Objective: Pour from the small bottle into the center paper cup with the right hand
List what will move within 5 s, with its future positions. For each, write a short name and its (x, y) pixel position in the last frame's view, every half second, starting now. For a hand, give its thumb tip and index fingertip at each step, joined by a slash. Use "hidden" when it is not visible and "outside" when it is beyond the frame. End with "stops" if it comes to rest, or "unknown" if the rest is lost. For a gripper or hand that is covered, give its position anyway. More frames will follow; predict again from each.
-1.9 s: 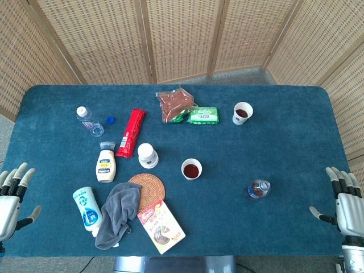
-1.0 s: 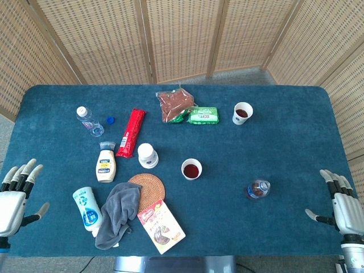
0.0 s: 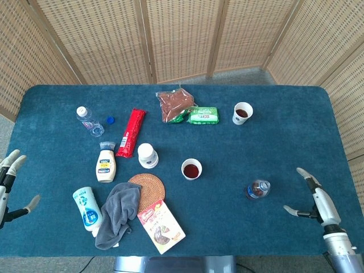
left hand: (39, 196)/(24, 157) (39, 197)/(24, 157) (37, 197)/(23, 157) (39, 197)/(26, 157) (40, 197)/(27, 157) (41, 197)/(28, 157) stops
right hand: (284, 206)/(297, 169) (268, 204)/(279, 165) (259, 203)/(270, 166) (255, 202)/(264, 165) (251, 201)/(260, 165) (249, 201)/(257, 165) (247, 200)/(255, 165) (245, 201)/(254, 165) (249, 195)/(250, 179) (250, 191)/(251, 177) (244, 186)/(246, 171)

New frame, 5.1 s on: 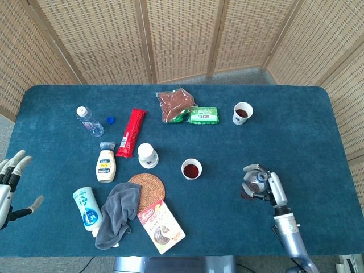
small blue-labeled bottle of dark drink: (254, 184) (244, 179) (235, 177) (228, 174) (225, 171) (226, 172) (221, 172) (218, 170) (216, 168) (219, 166) (222, 164)
right hand: (243, 184)/(245, 169) (232, 183)/(231, 168) (224, 181)/(222, 166) (219, 178)/(216, 163) (216, 175)/(213, 159) (215, 175)/(212, 159) (209, 174)/(206, 159) (206, 172)/(203, 157) (205, 171)/(201, 156) (207, 169)/(203, 155) (209, 168)/(205, 154)

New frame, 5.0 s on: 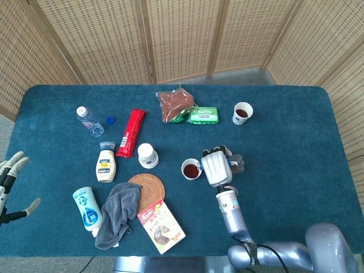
small blue-labeled bottle of dark drink: (222, 164) (223, 163) (223, 163) (224, 163) (225, 163) (247, 155) (269, 156) (284, 159) (287, 162) (288, 165) (290, 166)
left hand: (40, 199)/(28, 159) (42, 201)/(32, 159) (42, 201)/(32, 159) (43, 201)/(34, 160) (45, 202)/(37, 162) (49, 204)/(42, 163) (51, 204)/(45, 163) (52, 203)/(47, 163) (54, 204)/(49, 164) (56, 204)/(52, 164) (57, 204)/(53, 165)
right hand: (209, 168)/(205, 154) (209, 168)/(205, 154) (209, 168)/(205, 155) (211, 168)/(207, 153) (212, 168)/(210, 148) (235, 156)/(237, 140) (257, 152)/(263, 139) (273, 154)/(280, 141) (276, 158)/(283, 146) (277, 159)/(284, 149) (280, 160)/(286, 150)

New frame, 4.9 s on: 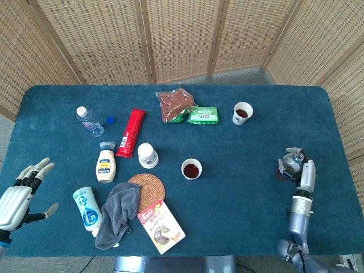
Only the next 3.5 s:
left hand: (57, 204)/(53, 165) (57, 205)/(53, 165) (58, 205)/(54, 165) (56, 205)/(52, 165) (54, 206)/(49, 165) (55, 207)/(51, 166) (53, 205)/(48, 166) (46, 204)/(38, 166)
right hand: (280, 160)/(287, 150) (278, 162)/(286, 150) (275, 166)/(290, 145) (277, 170)/(298, 144) (282, 173)/(306, 144) (285, 179)/(308, 145) (290, 187)/(307, 150) (296, 194)/(307, 156)

